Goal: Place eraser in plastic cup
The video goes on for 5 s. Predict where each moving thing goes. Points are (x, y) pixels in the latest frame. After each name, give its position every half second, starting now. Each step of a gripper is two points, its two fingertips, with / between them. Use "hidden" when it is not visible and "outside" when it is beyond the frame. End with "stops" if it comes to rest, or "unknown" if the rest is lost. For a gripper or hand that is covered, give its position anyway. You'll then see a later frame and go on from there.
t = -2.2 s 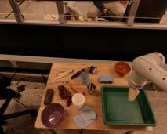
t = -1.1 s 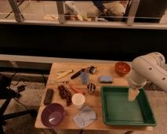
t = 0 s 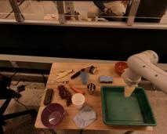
robot's right gripper: (126, 94)/(121, 76) (121, 89)/(117, 73) (119, 86)/(114, 70) (118, 86)/(114, 70) (109, 83)/(106, 67) (108, 80)/(105, 65) (106, 80)/(103, 66) (105, 81)/(102, 67) (105, 83)/(103, 69) (106, 84)/(104, 71) (107, 84)/(104, 72)

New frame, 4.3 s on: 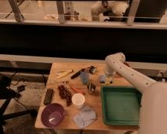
blue eraser: (106, 79) (106, 79) (106, 79) (106, 79) (106, 80) (106, 80) (106, 77) (105, 72) (97, 73) (91, 73) (87, 73)
robot's right gripper: (106, 84)/(103, 70) (106, 84)/(104, 71) (107, 85)/(105, 72) (108, 85)/(105, 73) (108, 84)/(106, 74) (108, 84)/(105, 76) (109, 80)/(107, 72) (107, 75)/(105, 70) (99, 75)/(97, 69) (93, 74)/(91, 69) (89, 75)/(87, 69)

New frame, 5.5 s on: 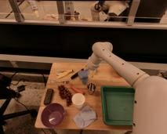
robot's right gripper: (87, 76)/(84, 70) (85, 76)/(82, 71) (85, 77)/(82, 72) (85, 76)/(82, 71) (86, 77)/(82, 69) (86, 77)/(82, 69) (86, 77)/(82, 69) (86, 77)/(82, 69) (86, 77)/(82, 69) (86, 77)/(82, 69) (87, 78)/(81, 68)

